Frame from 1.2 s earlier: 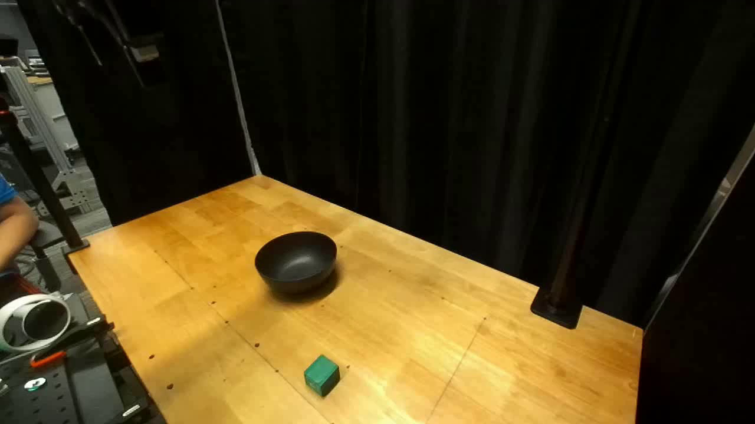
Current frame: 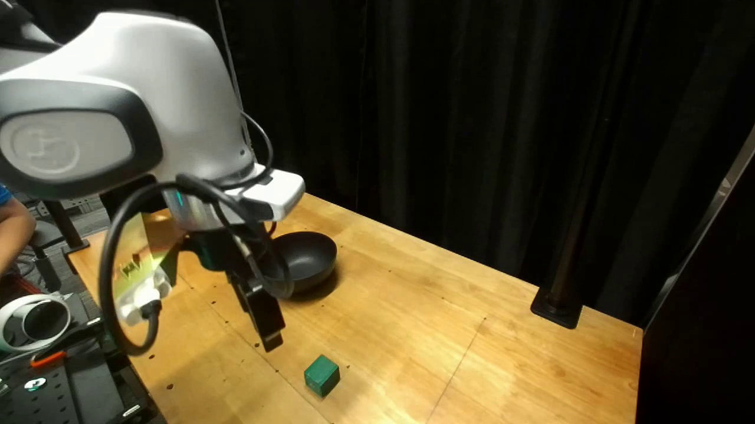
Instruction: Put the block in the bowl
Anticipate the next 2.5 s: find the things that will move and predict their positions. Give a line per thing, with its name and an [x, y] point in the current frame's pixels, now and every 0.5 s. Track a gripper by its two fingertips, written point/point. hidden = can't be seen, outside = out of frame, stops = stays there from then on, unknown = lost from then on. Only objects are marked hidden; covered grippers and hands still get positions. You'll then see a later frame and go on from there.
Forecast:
green block: [322, 376] [322, 376] [322, 378] [321, 379] [308, 357] [279, 261]
black robot gripper: [274, 345]/[247, 309] [293, 368]/[265, 332] [319, 389]/[288, 352] [345, 405]/[310, 367] [320, 366]/[302, 349] [287, 269]/[272, 254]

